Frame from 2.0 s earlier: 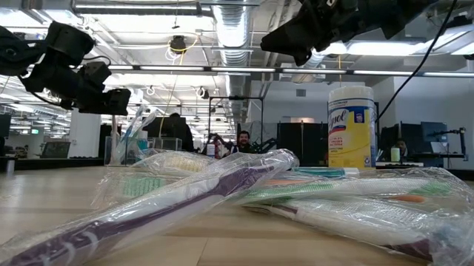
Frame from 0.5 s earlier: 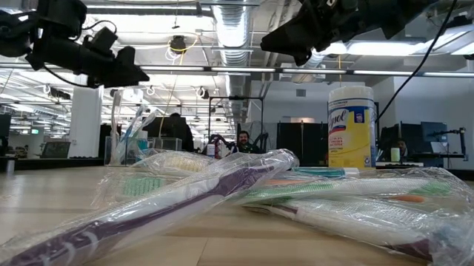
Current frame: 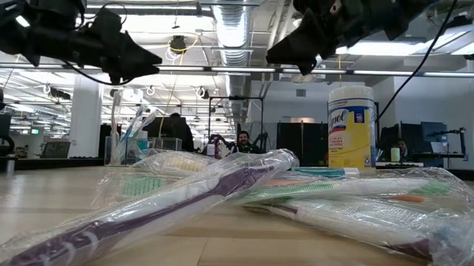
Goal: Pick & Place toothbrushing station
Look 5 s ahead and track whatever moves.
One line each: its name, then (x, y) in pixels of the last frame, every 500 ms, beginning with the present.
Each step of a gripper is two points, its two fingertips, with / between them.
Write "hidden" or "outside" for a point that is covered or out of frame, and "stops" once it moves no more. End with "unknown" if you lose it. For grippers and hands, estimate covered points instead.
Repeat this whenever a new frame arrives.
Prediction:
wrapped purple toothbrush: (157, 210) (157, 210) (157, 210) (157, 210) (157, 210) (156, 210) (156, 210) (156, 210) (156, 210) (153, 210) (149, 205)
robot's left gripper: (159, 70)/(162, 62) (162, 68)/(158, 57) (168, 73)/(158, 58) (164, 76)/(148, 58) (160, 70)/(141, 49) stops
robot's right gripper: (267, 55)/(266, 58) (278, 59)/(275, 64) (289, 52)/(286, 57) (307, 45)/(302, 52) (304, 111)/(297, 116) (293, 144)/(286, 148) (294, 141)/(280, 150) (293, 144)/(279, 152) (294, 143)/(280, 152) (283, 176)/(270, 181) (281, 172)/(269, 180)

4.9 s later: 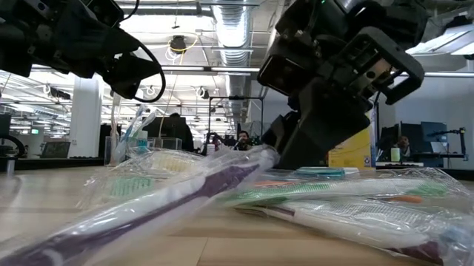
wrapped purple toothbrush: (144, 208) (165, 192) (186, 176) (207, 160) (211, 133) (214, 107) (217, 86) (216, 85) (213, 86) (212, 87) (187, 86)
robot's left gripper: (160, 68)/(140, 47) (160, 68)/(140, 48) (160, 69)/(140, 48) (159, 69)/(140, 48) (162, 57)/(143, 32) (186, 58)/(171, 33) (219, 56)/(204, 27) (221, 54)/(209, 26) (223, 49)/(221, 42) (222, 49)/(222, 49) (197, 52)/(197, 52)
robot's right gripper: (281, 172)/(268, 180) (278, 168)/(266, 176) (271, 174)/(271, 174) (259, 91)/(259, 91) (245, 50)/(245, 50) (224, 21)/(224, 21) (224, 27)/(224, 27) (216, 21)/(216, 21) (214, 22)/(214, 22) (215, 27)/(215, 28) (222, 25)/(222, 28)

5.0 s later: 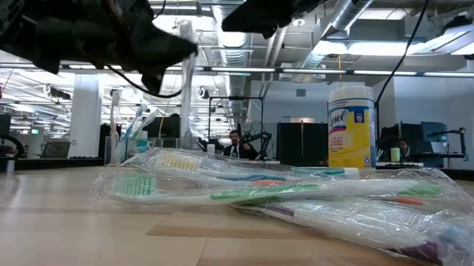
wrapped purple toothbrush: (187, 86) (174, 88) (164, 92) (153, 95) (143, 99) (135, 102) (129, 106) (126, 111) (131, 120) (132, 129) (129, 133)
robot's left gripper: (197, 52)/(197, 52) (178, 59)/(178, 59) (171, 67)/(171, 67) (159, 80)/(159, 80) (149, 77)/(149, 77) (140, 76)/(140, 76) (134, 79)/(134, 79) (130, 82)/(131, 82) (139, 98)/(139, 98) (140, 108)/(140, 108) (139, 117)/(141, 117)
robot's right gripper: (222, 25)/(222, 28) (224, 28)/(224, 31) (224, 29)/(224, 32) (224, 34)/(223, 36) (225, 36)/(224, 39) stops

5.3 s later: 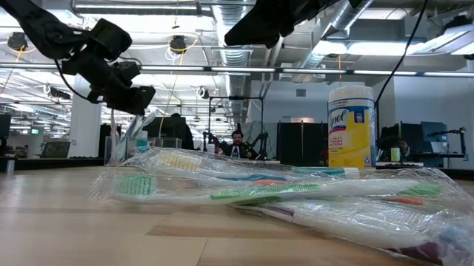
robot's left gripper: (137, 113)/(143, 114) (134, 110)/(143, 111) (131, 107)/(141, 108) (146, 95)/(154, 94) (174, 82)/(175, 77) (173, 57)/(169, 49) (159, 34)/(150, 23) (164, 42)/(153, 29) (169, 55)/(159, 42) (170, 51)/(160, 38) (170, 50)/(160, 37)
robot's right gripper: (226, 39)/(226, 41) (226, 39)/(225, 41) (226, 39)/(225, 42) (226, 40)/(225, 42) (226, 40)/(226, 42) (236, 39)/(235, 43) (256, 29)/(253, 35) (251, 80)/(247, 86) (240, 130)/(236, 135) (238, 156)/(234, 159) (231, 161)/(227, 163)

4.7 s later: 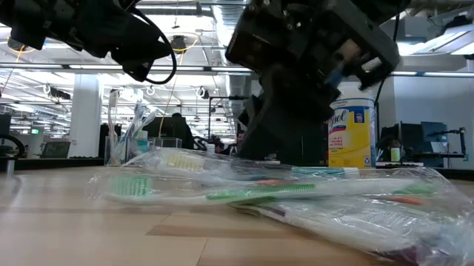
wrapped blue toothbrush: (231, 173) (231, 173) (231, 173) (232, 173) (229, 164) (224, 123) (228, 51) (222, 4) (208, 3) (203, 1) (203, 4)
robot's left gripper: (170, 51)/(160, 38) (170, 50)/(160, 37) (170, 50)/(160, 37) (170, 50)/(160, 37) (170, 49)/(160, 36) (171, 48)/(161, 35) (174, 38)/(164, 25) (186, 6)/outside outside outside outside
robot's right gripper: (237, 169)/(233, 171) (226, 154)/(219, 159) (231, 162)/(223, 166) (241, 173)/(234, 175) (246, 178)/(245, 178) (211, 125)/(211, 125) (207, 20)/(207, 20) outside outside outside outside

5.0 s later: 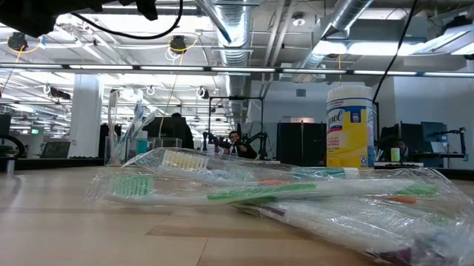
wrapped blue toothbrush: (203, 4) (200, 10) (200, 11) (189, 29) (178, 53) (166, 87) (169, 102) (171, 117) (172, 129) (172, 134) (175, 135)
robot's left gripper: outside outside outside outside (179, 34)/(180, 34) (173, 73)/(173, 73) (177, 94)/(177, 94) (179, 105)/(179, 105) (179, 119)/(179, 119) (177, 121)/(179, 121) (176, 117)/(182, 116)
robot's right gripper: outside outside outside outside (215, 0)/(216, 5) (206, 34)/(207, 37) (204, 37)/(205, 41) stops

